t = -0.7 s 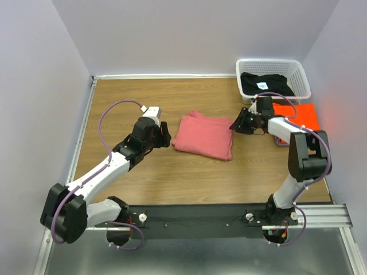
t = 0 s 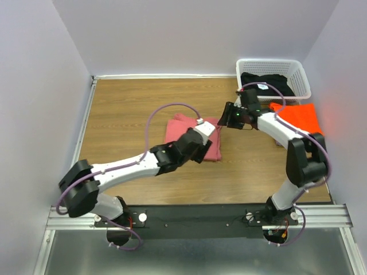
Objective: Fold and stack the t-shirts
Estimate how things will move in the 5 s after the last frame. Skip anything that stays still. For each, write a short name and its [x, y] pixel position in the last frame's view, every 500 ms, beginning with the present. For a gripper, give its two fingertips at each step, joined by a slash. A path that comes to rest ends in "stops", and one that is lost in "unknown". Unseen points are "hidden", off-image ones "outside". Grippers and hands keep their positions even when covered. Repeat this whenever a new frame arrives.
folded pink t-shirt: [193, 137] [192, 136] [191, 136] [190, 135] [190, 135] [192, 136] [193, 136] [202, 136] [216, 135] [235, 131] [273, 121]
robot's left gripper: [195, 143]/[204, 151] [216, 155]/[222, 164] [214, 158]/[220, 165] [210, 155]/[216, 162] [208, 153]/[214, 160] [214, 158]/[214, 158] [214, 160]/[214, 160] [217, 160]/[217, 160] [203, 133]/[215, 140] [152, 116]/[172, 119] [138, 120]/[158, 120]
robot's right gripper: [219, 124]/[227, 126] [242, 133]/[254, 141] [237, 139]/[248, 148] [232, 140]/[241, 149] [230, 139]/[239, 148] [229, 142]/[236, 152] [218, 140]/[225, 150] [207, 143]/[212, 149] [218, 144]/[218, 144] [253, 124]/[253, 124] [291, 107]/[291, 107]

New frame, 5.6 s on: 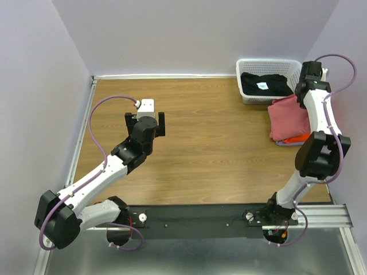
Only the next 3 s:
robot's left gripper: [138, 121]/[158, 121] [138, 122]/[159, 122] [139, 123]/[159, 123] [140, 123]/[159, 123] [138, 124]/[158, 123] [126, 130]/[146, 125] [121, 133]/[141, 128]
robot's right gripper: [316, 110]/[316, 110] [312, 117]/[312, 117] [315, 116]/[323, 117] [317, 108]/[334, 113] [318, 94]/[339, 109] [305, 130]/[326, 143] [290, 131]/[311, 140]

